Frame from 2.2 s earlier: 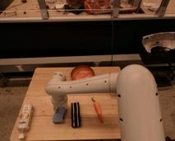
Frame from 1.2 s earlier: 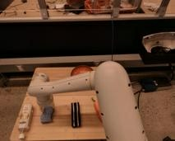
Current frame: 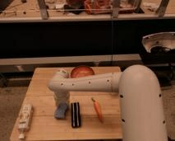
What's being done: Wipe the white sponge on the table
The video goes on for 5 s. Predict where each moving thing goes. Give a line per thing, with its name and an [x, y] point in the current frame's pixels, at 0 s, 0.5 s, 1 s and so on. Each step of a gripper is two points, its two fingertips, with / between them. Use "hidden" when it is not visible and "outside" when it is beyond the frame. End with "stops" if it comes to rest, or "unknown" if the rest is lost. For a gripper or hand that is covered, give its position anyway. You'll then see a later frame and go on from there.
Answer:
blue-gray sponge: [61, 111] [52, 122] [43, 121] [49, 112] [57, 111] [52, 122] [48, 126] [46, 122] [50, 122] [54, 123] [53, 122]
robot's right gripper: [68, 106]/[57, 108] [59, 116]/[47, 120] [48, 115]/[36, 120] [55, 106]/[43, 110] [64, 106]/[52, 109] [62, 116]/[50, 120] [54, 120]/[40, 127] [53, 110]/[40, 115] [62, 104]/[50, 108] [67, 108]/[54, 112] [59, 118]/[46, 123]

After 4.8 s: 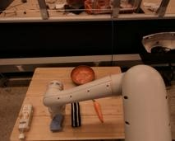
blue-gray sponge: [57, 123] [47, 122] [47, 120] [53, 119] [60, 118] [52, 124] [41, 127] [48, 113] [52, 113] [54, 120] [51, 124]
robot's right gripper: [64, 116]/[51, 120] [51, 117]/[38, 124] [52, 107]/[39, 113] [65, 101]/[53, 104] [72, 107]/[59, 110] [59, 116]/[46, 122] [47, 119]/[34, 126] [53, 106]/[41, 112] [61, 103]/[48, 107] [62, 113]/[49, 118] [58, 121]/[44, 126]

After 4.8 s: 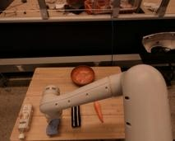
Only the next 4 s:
blue-gray sponge: [53, 127] [48, 121] [46, 114] [52, 108] [59, 112] [58, 121] [50, 127] [47, 121] [48, 111]
robot's right gripper: [61, 119]/[47, 124] [54, 117]/[40, 122] [52, 105]/[39, 111] [60, 101]/[47, 106] [68, 105]/[55, 108] [67, 115]/[54, 119] [57, 120]/[43, 126] [51, 113]/[38, 119] [55, 105]/[42, 109]

